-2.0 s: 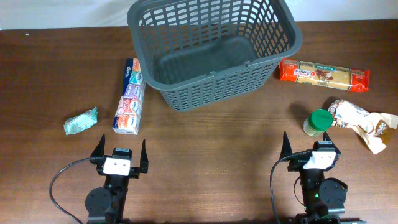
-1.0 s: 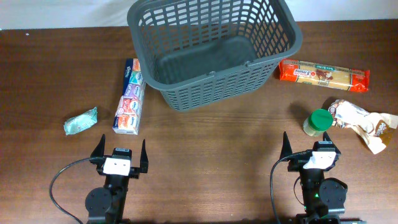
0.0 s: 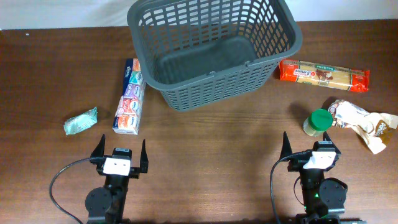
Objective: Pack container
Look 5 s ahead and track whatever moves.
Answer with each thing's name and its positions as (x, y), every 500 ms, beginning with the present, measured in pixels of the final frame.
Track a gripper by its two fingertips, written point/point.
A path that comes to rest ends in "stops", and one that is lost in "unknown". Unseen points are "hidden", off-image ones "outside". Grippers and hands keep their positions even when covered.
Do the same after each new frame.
robot's left gripper: (108, 136)/(143, 140) (109, 136)/(143, 140) (137, 135)/(166, 151) (157, 132)/(181, 163) (163, 122)/(184, 159) (253, 95)/(262, 135) (218, 106)/(247, 130) (180, 110)/(217, 121) (198, 123)/(233, 136) (205, 131)/(239, 144) (216, 133)/(216, 133)
robot's right gripper: (287, 134)/(321, 133) (287, 134)/(321, 133) (284, 132)/(315, 132) (277, 115)/(309, 106) (277, 99)/(310, 86) (288, 82)/(326, 73) (314, 59)/(360, 57) (300, 39)/(342, 35) (277, 35)/(312, 20) (267, 31)/(298, 18) outside

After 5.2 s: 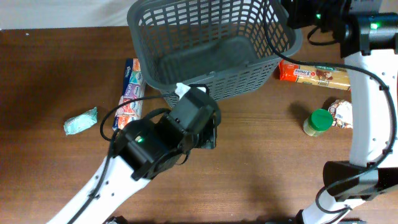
robot's left gripper: (208, 125)/(208, 125) (202, 122)/(202, 122) (197, 110)/(197, 110) (183, 103)/(183, 103) (179, 97)/(179, 97) (174, 93)/(174, 93) (169, 86)/(169, 86) (167, 82)/(167, 82) (162, 81)/(166, 80) (168, 83)/(176, 82) (136, 90)/(175, 84)
robot's right gripper: (282, 1)/(282, 1) (287, 19)/(287, 19) (272, 34)/(272, 34) (273, 40)/(273, 40) (274, 45)/(274, 45) (273, 48)/(273, 48) (270, 57)/(270, 57) (268, 60)/(268, 60) (268, 57)/(269, 57) (259, 46)/(278, 40) (265, 24)/(300, 11)

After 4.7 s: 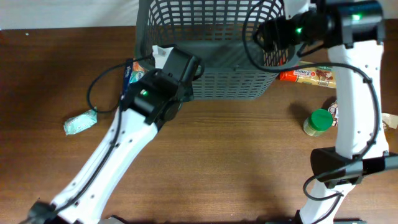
robot's left gripper: (163, 83)/(182, 80) (109, 99)/(151, 90) (40, 121)/(82, 96) (12, 135)/(49, 102) stops
robot's right gripper: (255, 36)/(286, 25) (301, 14)/(343, 8) outside (377, 65)/outside (331, 90)/(365, 104) (325, 107)/(360, 119) (320, 106)/(353, 114) (306, 116)/(337, 121) (303, 118)/(332, 123) (301, 120)/(331, 125) (302, 122)/(332, 126)

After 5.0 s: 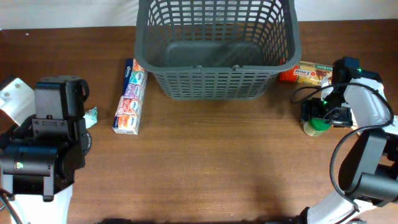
robot's right gripper: (302, 122)/(332, 126) (302, 122)/(331, 126) (301, 124)/(330, 128) (306, 125)/(335, 131) (305, 124)/(334, 130) (304, 126)/(332, 132) (301, 126)/(330, 130) (301, 127)/(330, 131) (301, 127)/(329, 132) (300, 127)/(329, 132) (306, 127)/(323, 130)

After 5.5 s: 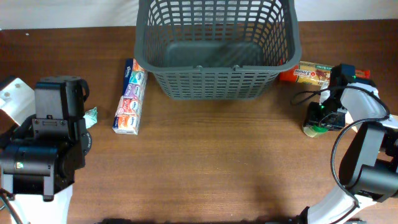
small jar with green lid: (317, 124) (326, 101) (383, 54) (335, 46) (286, 39) (248, 34) (248, 39) (249, 43) (249, 47) (241, 53) (229, 58)
robot's right gripper: (308, 126)/(323, 129) (318, 101)/(334, 104) (379, 46)/outside outside (250, 3)/(267, 1) (240, 41)/(254, 40) (240, 44)/(254, 44) (240, 45)/(255, 45) (240, 49)/(254, 49) (236, 50)/(258, 49) (235, 49)/(259, 49)

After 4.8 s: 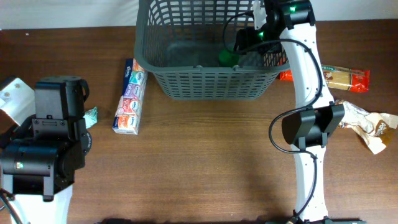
robot's right gripper: (236, 50)/(258, 49) (237, 28)/(266, 26) (306, 6)/(342, 10) (350, 10)/(375, 40) (345, 47)/(357, 78) (346, 32)/(351, 64) (329, 54)/(332, 81) (336, 55)/(333, 81) (327, 71)/(324, 94) (333, 65)/(328, 89) (329, 69)/(325, 91)

